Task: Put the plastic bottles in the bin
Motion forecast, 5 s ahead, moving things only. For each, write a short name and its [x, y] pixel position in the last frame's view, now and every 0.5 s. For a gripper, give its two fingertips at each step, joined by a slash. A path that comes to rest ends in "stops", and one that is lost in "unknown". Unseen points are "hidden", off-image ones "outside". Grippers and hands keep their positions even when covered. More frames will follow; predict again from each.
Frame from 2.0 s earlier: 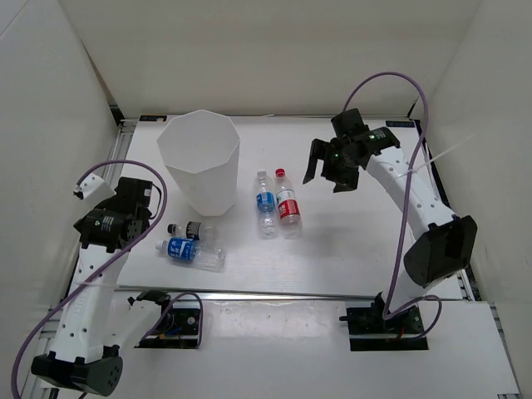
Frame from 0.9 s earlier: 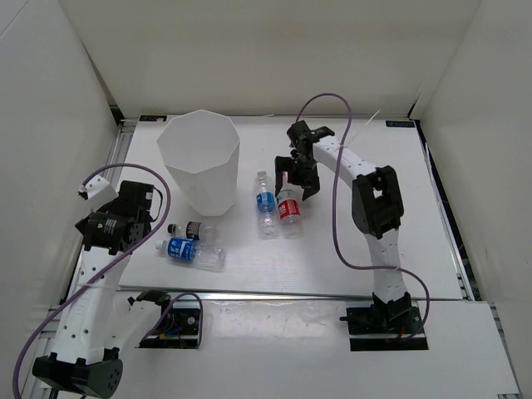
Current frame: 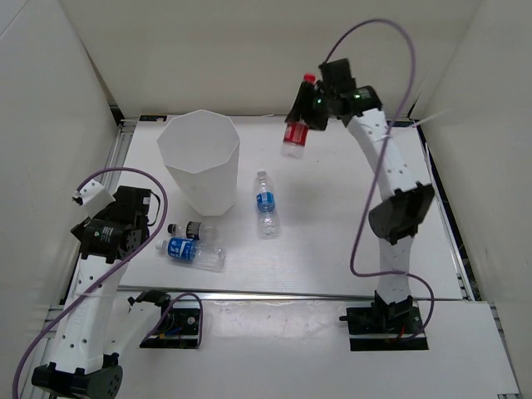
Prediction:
red-label plastic bottle: [300, 116] [245, 82] [226, 101] [209, 127] [203, 184] [213, 183] [216, 181] [214, 184] hidden hidden hidden
slim blue-label plastic bottle: [266, 205] [266, 204] [266, 204] [266, 204] [266, 205] [266, 205] [267, 205] [288, 170] [265, 68] [234, 98] [202, 129]
robot's left gripper: [98, 245]/[125, 221] [100, 243]/[127, 220] [104, 242]/[132, 220] [104, 243]/[131, 220] [101, 246]/[128, 221] [102, 246]/[128, 222] [105, 251]/[130, 225] [105, 251]/[129, 225] [105, 251]/[130, 225] [105, 252]/[129, 225] [101, 256]/[124, 227]
robot's right gripper: [286, 122]/[301, 127] [229, 84]/[239, 90] [210, 105]/[220, 111] [213, 110]/[234, 115] [272, 147]/[297, 152] [261, 197]/[284, 201] [256, 200]/[274, 203] [287, 150]/[300, 156] [248, 61]/[258, 69] [209, 91]/[220, 97] [213, 100]/[236, 107]

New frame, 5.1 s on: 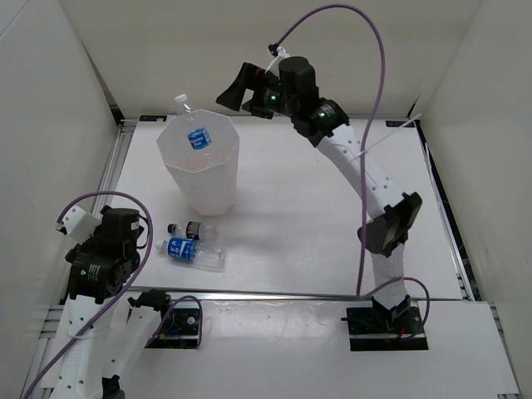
slim blue-label plastic bottle: [197, 134] [190, 139] [190, 140] [190, 140] [190, 140] [190, 140] [190, 140] [188, 151] [189, 166] [198, 178] [201, 182]
wide blue-label plastic bottle: [192, 253] [192, 253] [192, 253] [193, 253] [194, 258] [180, 201] [180, 118] [197, 130] [203, 145] [211, 162] [214, 168]
robot's left gripper: [101, 255]/[124, 227] [140, 248]/[152, 219] [170, 257]/[177, 230] [176, 261]/[181, 235] [180, 263]/[184, 243] [151, 193]/[160, 175] [147, 98]/[162, 82] [181, 117]/[210, 106] [127, 191]/[137, 161] [174, 252]/[175, 225] [180, 250]/[182, 223]
robot's right gripper: [218, 99]/[242, 106] [254, 101]/[280, 106] [262, 125]/[289, 130] [283, 118]/[308, 127] [285, 126]/[309, 136] [288, 130]/[312, 139] [289, 135]/[312, 144] [296, 137]/[320, 144] [294, 141]/[318, 148] stops

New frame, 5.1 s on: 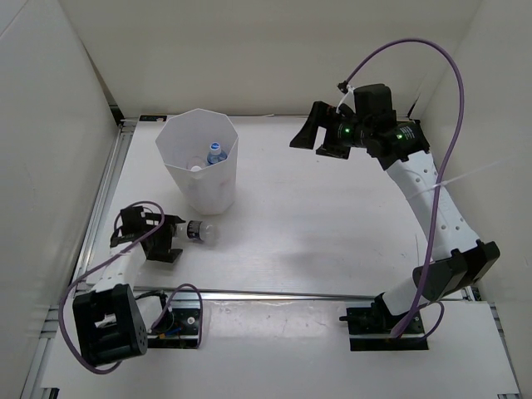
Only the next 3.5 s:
small black-label plastic bottle: [194, 231] [196, 231] [196, 231] [182, 206] [162, 133] [192, 118] [197, 138] [200, 139]
robot's left gripper: [180, 249]/[183, 222] [184, 240]/[189, 214] [186, 242]/[189, 224] [169, 219]/[174, 202] [117, 106]/[130, 91] [179, 109]/[196, 98] [165, 118]/[192, 102] [106, 216]/[130, 191]
robot's right gripper: [292, 144]/[316, 151] [292, 147]/[316, 154] [292, 149]/[316, 156] [292, 149]/[316, 156] [289, 151]/[312, 159] [290, 150]/[314, 158] [295, 147]/[319, 155] [309, 148]/[336, 157]

